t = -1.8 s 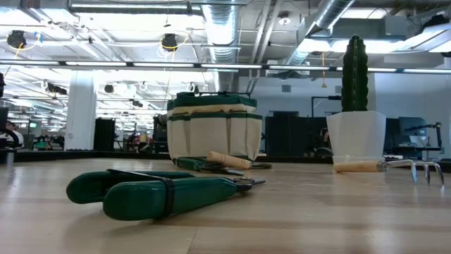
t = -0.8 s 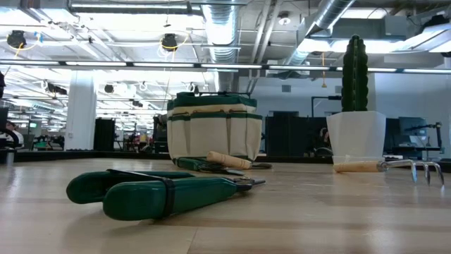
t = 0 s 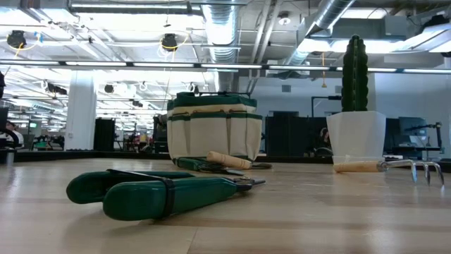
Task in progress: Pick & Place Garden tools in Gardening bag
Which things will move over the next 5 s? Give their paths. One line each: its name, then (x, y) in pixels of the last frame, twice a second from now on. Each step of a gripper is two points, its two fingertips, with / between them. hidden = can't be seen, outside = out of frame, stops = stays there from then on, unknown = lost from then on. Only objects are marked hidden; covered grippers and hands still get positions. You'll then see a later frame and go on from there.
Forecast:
wooden-handled garden trowel: hidden hidden hidden (200, 6) (205, 28) (210, 51) (214, 68) (214, 80) (218, 80) (220, 100) (219, 104)
robot's left gripper: outside outside outside outside (225, 30)/(225, 30) (228, 44)/(228, 44) (228, 53)/(228, 53) (228, 59)/(228, 59) (229, 60)/(229, 60) (234, 86)/(234, 86) (230, 96)/(230, 96)
robot's right gripper: outside outside outside outside outside stops

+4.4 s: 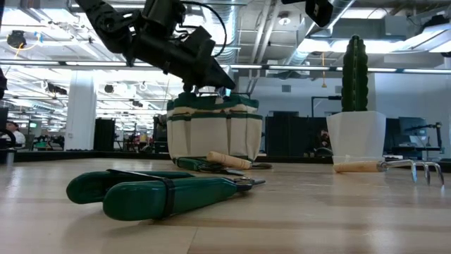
robot's left gripper: (234, 85)/(234, 85) (230, 96)/(230, 96) (230, 95)/(230, 95) (225, 58)/(228, 54) outside outside outside outside stops
robot's right gripper: (282, 1)/(282, 1) (282, 1)/(282, 1) (282, 1)/(282, 1) (282, 0)/(282, 0) outside outside outside (308, 5)/(308, 5) (343, 26)/(343, 26) (374, 29)/(374, 29) (385, 23)/(385, 23)

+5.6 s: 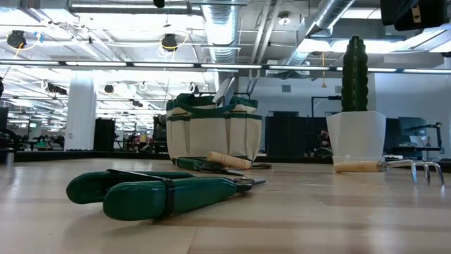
wooden-handled hand rake: (387, 168) (387, 168) (387, 168) (387, 168) (387, 168) (387, 168) (387, 168) (387, 167) (385, 164) (374, 166) (369, 163)
robot's right gripper: (385, 23)/(385, 24) (367, 2)/(367, 2) (347, 7)/(347, 7) (373, 55)/(373, 55) (382, 87)/(382, 87) (373, 98)/(383, 102) (390, 143)/(406, 146) (390, 164)/(407, 168) (389, 165)/(399, 168) (391, 165)/(391, 165) (387, 159)/(388, 159)

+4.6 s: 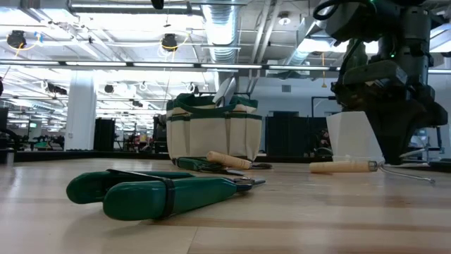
wooden-handled hand rake: (372, 167) (368, 162) (347, 140) (325, 89) (314, 71) (297, 41) (283, 20) (275, 10) (268, 2) stops
robot's left gripper: outside outside outside outside (219, 16)/(219, 15) (217, 22)/(218, 8) (214, 15)/outside (222, 1)/outside outside outside outside
robot's right gripper: (391, 165)/(391, 165) (387, 158)/(387, 158) (367, 137)/(367, 137) (336, 88)/(336, 88) (322, 65)/(322, 65) (309, 48)/(309, 48) (295, 19)/(295, 19) (282, 5)/(282, 5) (281, 5)/(281, 5) (277, 7)/(277, 7) (275, 3)/(275, 3)

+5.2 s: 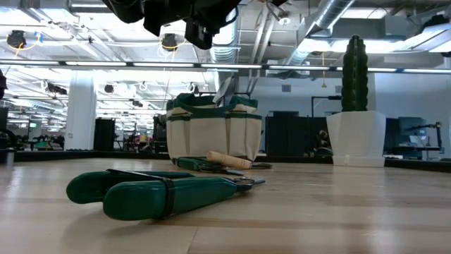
robot's right gripper: (275, 3)/(275, 3) (274, 2)/(274, 2) (275, 2)/(275, 2) (274, 1)/(273, 0) outside outside outside outside outside outside (376, 6)/(376, 6)

